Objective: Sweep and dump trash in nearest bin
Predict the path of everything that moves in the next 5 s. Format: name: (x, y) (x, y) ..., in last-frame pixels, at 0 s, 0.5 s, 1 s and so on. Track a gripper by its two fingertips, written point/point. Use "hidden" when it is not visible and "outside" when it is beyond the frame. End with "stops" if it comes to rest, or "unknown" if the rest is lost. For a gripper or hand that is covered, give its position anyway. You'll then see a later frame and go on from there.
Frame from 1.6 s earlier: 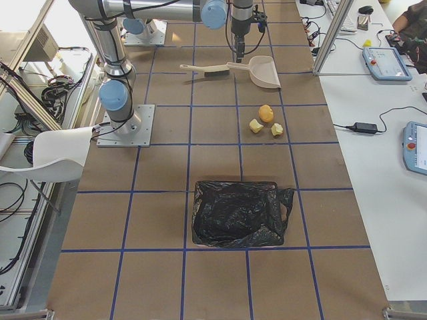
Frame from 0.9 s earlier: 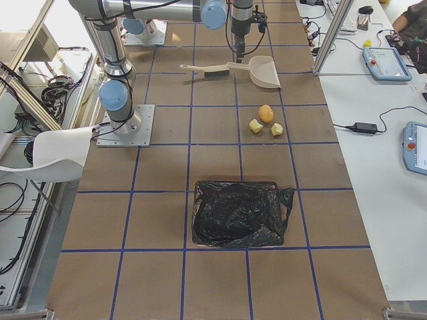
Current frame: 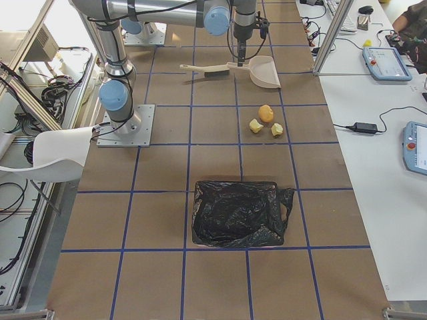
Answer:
beige dustpan: (262, 71) (262, 71) (262, 71) (262, 71) (262, 71) (262, 71) (262, 71) (263, 71) (269, 69) (273, 77) (268, 98)
robot's left gripper: outside outside outside outside outside outside outside outside outside outside (210, 17)/(209, 27)
robot's right gripper: (240, 52)/(240, 66) (241, 48)/(241, 60) (235, 52)/(235, 63) (230, 60)/(230, 71) (231, 60)/(232, 71) (234, 60)/(235, 71) (235, 61)/(236, 72) (235, 66)/(236, 71) (239, 65)/(240, 69) (253, 66)/(253, 70) (252, 87)/(253, 92)

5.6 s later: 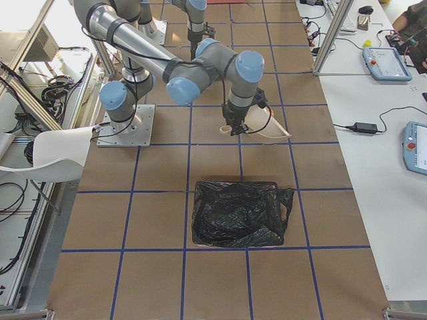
beige dustpan: (262, 125) (249, 139) (248, 145) (247, 150) (248, 153) (252, 151) (252, 148) (253, 145) stops
beige hand brush: hidden (209, 70) (214, 69) (220, 68) (232, 69) (258, 79) (261, 89) (264, 99) (265, 105) stops
orange potato-like lump: (266, 113) (266, 113) (266, 113) (266, 113) (266, 113) (266, 114) (266, 115) (267, 117) (266, 123) (263, 132) (261, 142)
yellow-orange bread chunk: hidden (256, 125) (256, 125) (256, 125) (256, 125) (256, 125) hidden hidden hidden hidden (240, 138)
robot's left gripper: (194, 53)/(194, 64) (192, 70)/(192, 81) (192, 74)/(192, 77) (194, 70)/(194, 73) (212, 68)/(212, 71) (240, 79)/(240, 82) (251, 85)/(250, 89) (251, 91)/(250, 94) (240, 103)/(238, 106) (221, 115)/(219, 117) (226, 107)/(224, 110)
robot's right gripper: (229, 129)/(233, 135) (215, 145)/(219, 151) (214, 147)/(219, 152) (216, 158)/(221, 163) (219, 166)/(225, 170) (226, 164)/(232, 168) (229, 164)/(235, 168) (235, 164)/(241, 167) (238, 163)/(245, 165) stops

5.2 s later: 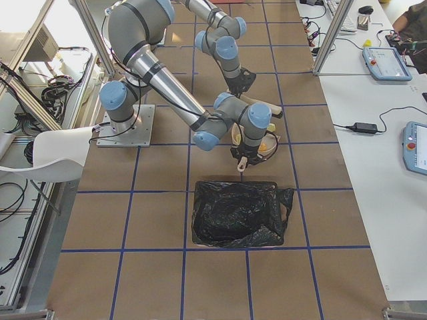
beige dustpan: (254, 142) (255, 142) (255, 143) (256, 144) (257, 145) (262, 148) (260, 153) (243, 157) (222, 170) (204, 182) (204, 192)
beige hand brush: (262, 106) (260, 110) (258, 114) (257, 117) hidden (255, 85) (237, 66) (214, 63) stops
orange potato-like lump: (260, 146) (260, 146) (261, 147) (262, 148) (264, 148) (268, 149) (260, 157) (237, 166) (213, 179) (193, 191) (193, 200)
yellow-orange bread chunk: (240, 138) (241, 139) (242, 139) (243, 140) (244, 140) hidden hidden (224, 155) (204, 162) (187, 170) (189, 178)
pale yellow chunk: (270, 127) hidden hidden hidden hidden hidden hidden (241, 149) (220, 162) (203, 174) (204, 184)
robot's left gripper: (240, 98)/(238, 101) (258, 90)/(256, 93) (252, 99)/(250, 102) (240, 107)/(237, 110) (232, 108)/(230, 111) (237, 82)/(235, 85) (217, 56)/(216, 59) (196, 57)/(195, 60) (195, 61)/(195, 63) stops
robot's right gripper: (240, 164)/(246, 166) (240, 164)/(246, 167) (241, 165)/(248, 168) (243, 165)/(249, 168) (245, 166)/(251, 168) (247, 167)/(254, 170) (240, 178)/(246, 182) (202, 181)/(208, 187) (168, 188)/(172, 196) (148, 196)/(151, 205) (140, 201)/(141, 211)

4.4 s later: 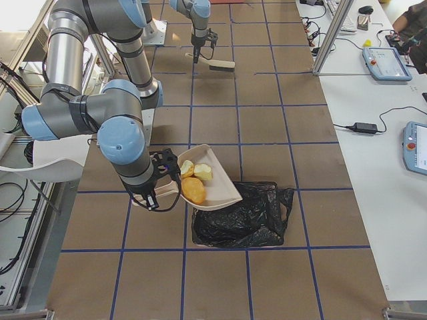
beige dustpan: (204, 180) (204, 191) (204, 201) (204, 208) (203, 213) (201, 218) (198, 223) (195, 228) (200, 231) (209, 233) (219, 236)
orange potato-like lump: (193, 190) (193, 199) (193, 208) (198, 213) (208, 216) (220, 217) (235, 214) (250, 211) (254, 211) stops
yellow-orange bread chunk: (187, 169) (189, 177) (191, 185) (191, 192) (190, 198) (191, 201) (194, 200) (197, 200) (198, 202) (201, 205) (209, 206)
pale yellow chunk: (203, 172) (204, 182) (205, 192) (207, 198) (209, 201) (212, 205) (216, 211) (221, 217) hidden hidden hidden
robot's left gripper: (197, 61)/(196, 63) (196, 62)/(196, 65) (195, 65)/(195, 67) (195, 65)/(195, 68) (195, 64)/(195, 71) (199, 61)/(198, 71) (215, 49)/(213, 59) (229, 23)/(226, 32) outside/(228, 4) outside outside
robot's right gripper: (151, 195)/(154, 204) (140, 200)/(142, 210) (147, 206)/(148, 215) (149, 207)/(150, 217) (151, 211)/(152, 222) (151, 210)/(152, 220) (148, 212)/(148, 222) (144, 219)/(145, 229) (144, 232)/(147, 242) (155, 231)/(159, 241) (163, 239)/(169, 249)

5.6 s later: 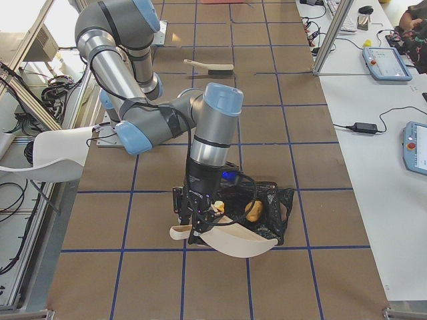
beige dustpan: (232, 239) (242, 237) (252, 234) (259, 231) (261, 228) (259, 220) (255, 211) (255, 187) (255, 161) (259, 135) (268, 109)
robot's right gripper: (182, 238)/(191, 245) (195, 236)/(205, 243) (205, 234)/(216, 239) (215, 230)/(226, 234) (218, 230)/(229, 233) (230, 228)/(243, 229) (234, 220)/(248, 219) (224, 203)/(237, 204) (209, 175)/(218, 179) (219, 142)/(224, 148) (238, 102)/(242, 108)

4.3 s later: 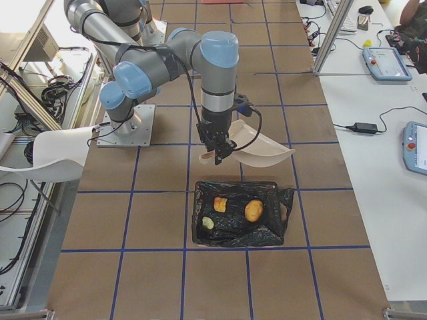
beige dustpan: (255, 146) (264, 120) (273, 94) (278, 73) (275, 66) stops
robot's right gripper: (212, 158)/(218, 164) (232, 118)/(236, 123) (244, 88)/(247, 93) (248, 71)/(250, 76) (247, 65)/(248, 69) (243, 63)/(244, 67) (244, 63)/(245, 67) (246, 60)/(247, 66) (250, 52)/(253, 64) (255, 45)/(256, 59) (244, 45)/(242, 60)

